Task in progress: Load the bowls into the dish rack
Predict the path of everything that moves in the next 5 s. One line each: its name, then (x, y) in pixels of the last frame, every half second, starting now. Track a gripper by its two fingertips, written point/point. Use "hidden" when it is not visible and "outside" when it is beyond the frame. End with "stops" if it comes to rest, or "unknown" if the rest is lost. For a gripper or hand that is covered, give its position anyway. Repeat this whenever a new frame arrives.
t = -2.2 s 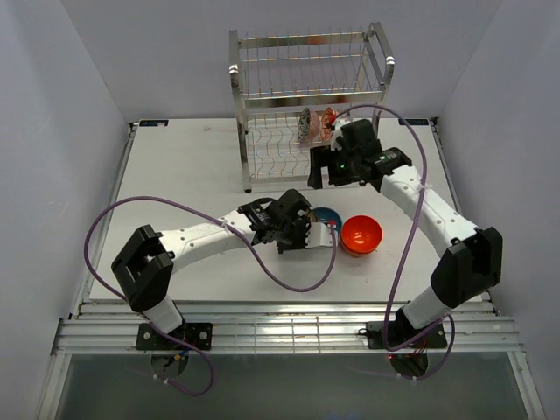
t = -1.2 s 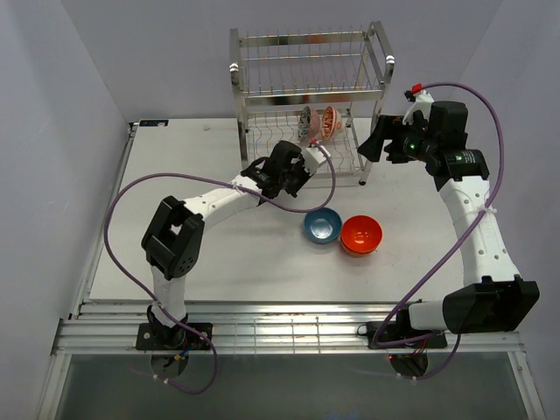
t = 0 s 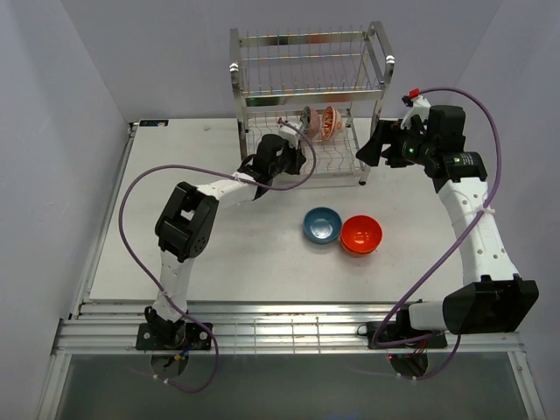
dark patterned bowl: (291, 162) (301, 158) (315, 156) (328, 154) (341, 152) (348, 149) stops
robot's left gripper: (304, 158)/(304, 158) (312, 158)/(312, 158) (321, 156)/(321, 156) (337, 154)/(338, 154) (347, 151)/(347, 151) (352, 147)/(352, 147) (352, 146)/(352, 146) (354, 143)/(354, 143) (355, 144)/(356, 144) (352, 146)/(354, 144) (346, 152)/(352, 148)
robot's right gripper: (358, 153)/(382, 153) (356, 159)/(379, 159) (357, 159)/(381, 158) (364, 158)/(388, 156) (365, 159)/(389, 157) (365, 163)/(389, 160) (365, 165)/(389, 163) stops

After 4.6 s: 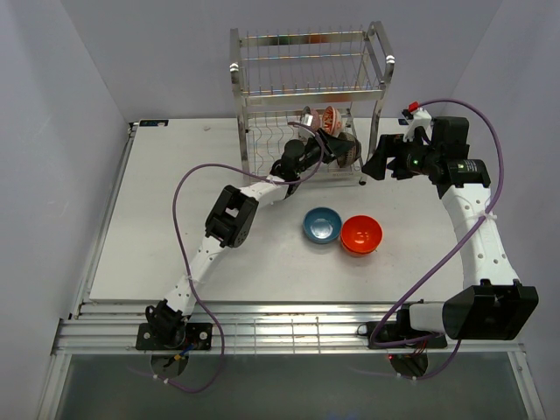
blue bowl: (322, 226) (322, 226) (322, 226) (322, 226) (322, 226) (322, 226) (322, 226) (322, 226) (322, 225) (321, 209) (320, 173)
robot's left gripper: (351, 146)/(354, 144) (345, 153)/(351, 148) (336, 145)/(345, 139) (322, 151)/(330, 146) (316, 172)/(322, 169) (309, 182)/(314, 194) (324, 238)/(319, 248) (325, 234)/(320, 243) (321, 239)/(319, 243) (320, 240)/(320, 240) (326, 171)/(326, 171)
robot's right gripper: (363, 168)/(387, 165) (363, 169)/(387, 166) (363, 168)/(387, 166) (364, 168)/(387, 165) (364, 170)/(387, 166) (367, 174)/(389, 169) (379, 179)/(399, 178) stops

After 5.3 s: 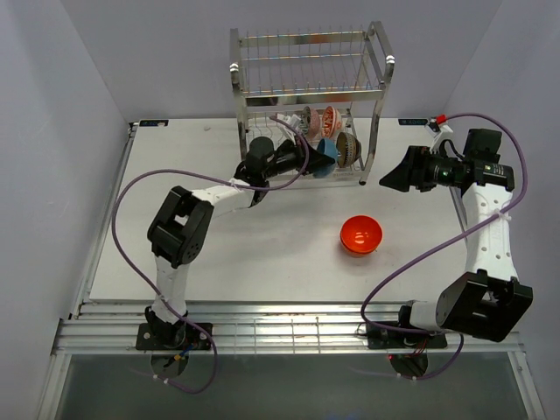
blue bowl: (325, 158) (334, 149) (337, 148) (333, 149) (337, 145) (337, 149) (338, 148) (333, 149) (330, 149) stops
robot's left gripper: (335, 160)/(335, 160) (340, 146)/(340, 146) (341, 145)/(341, 145) (339, 141)/(339, 141) (340, 138)/(340, 138) (340, 144)/(340, 144) (339, 142)/(339, 142) (336, 141)/(336, 141) (334, 142)/(334, 142) (331, 146)/(333, 144) (327, 152)/(333, 148)

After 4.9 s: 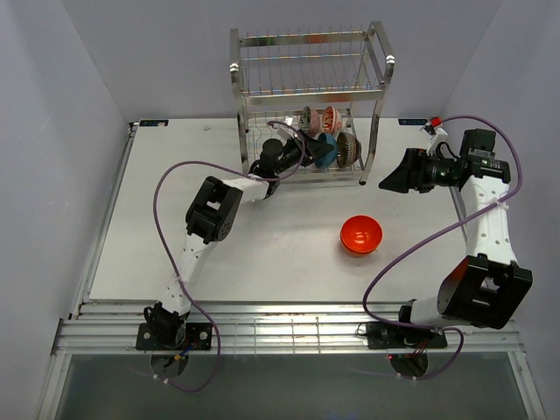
orange bowl: (361, 234) (361, 234) (361, 234) (361, 234) (361, 234) (361, 234) (361, 234) (361, 233) (355, 223) (350, 223) (346, 227)
robot's left gripper: (328, 151)/(333, 147) (324, 151)/(332, 146) (321, 153)/(330, 149) (318, 170)/(328, 168) (317, 193)/(327, 198) (291, 210)/(300, 228) (285, 215)/(294, 234) (285, 215)/(293, 234) (305, 217)/(305, 242) (349, 240)/(337, 259) (342, 245)/(338, 252)
robot's right gripper: (380, 184)/(396, 183) (380, 184)/(397, 182) (380, 185)/(397, 183) (385, 191)/(405, 188) (394, 213)/(416, 209) (374, 232)/(394, 225) (372, 230)/(381, 226) (377, 228)/(377, 228) (373, 211)/(373, 210) (364, 216)/(364, 216) (360, 222)/(360, 222)

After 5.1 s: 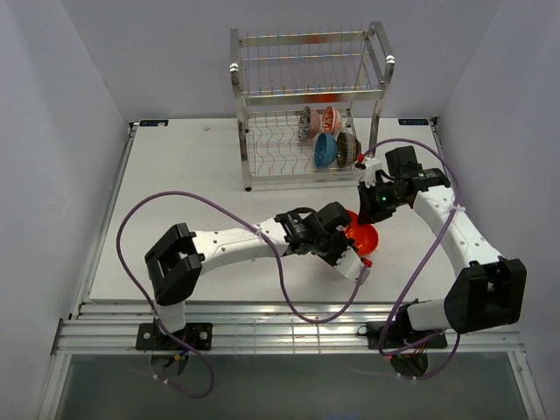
orange bowl: (346, 228) (334, 228) (316, 159) (316, 160) (312, 154) stops
robot's left gripper: (340, 246)/(339, 248) (335, 242)/(334, 245) (327, 168)/(329, 170) (327, 160)/(329, 160) (320, 149)/(322, 148) (320, 148)/(322, 147) (319, 148)/(321, 147) (321, 145)/(322, 145) (320, 145)/(321, 144) (317, 143)/(318, 142) (314, 146)/(320, 142)
robot's right gripper: (359, 222)/(359, 222) (356, 203)/(379, 193) (386, 177)/(408, 173) (385, 180)/(407, 176) (384, 186)/(406, 183) (383, 190)/(405, 186) stops

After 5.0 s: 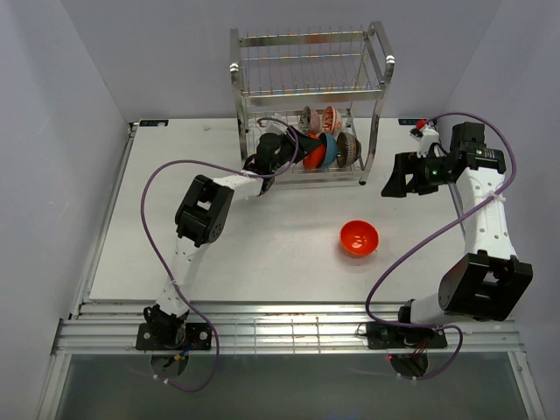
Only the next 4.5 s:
orange bowl: (359, 239) (359, 239) (359, 239) (359, 239) (359, 239) (359, 239) (358, 237) (349, 229) (335, 231) (332, 237)
robot's left gripper: (314, 146)/(320, 142) (309, 151)/(321, 145) (304, 145)/(319, 140) (300, 156)/(316, 152) (301, 182)/(317, 181) (294, 210)/(308, 229) (299, 228)/(303, 258) (311, 238)/(303, 267) (334, 249)/(323, 265) (326, 254)/(325, 257)
robot's right gripper: (382, 193)/(403, 190) (382, 194)/(403, 191) (381, 198)/(402, 195) (384, 203)/(405, 198) (380, 229)/(402, 221) (371, 243)/(393, 232) (371, 240)/(379, 236) (360, 219)/(360, 219) (347, 226)/(348, 225) (344, 230)/(345, 229)

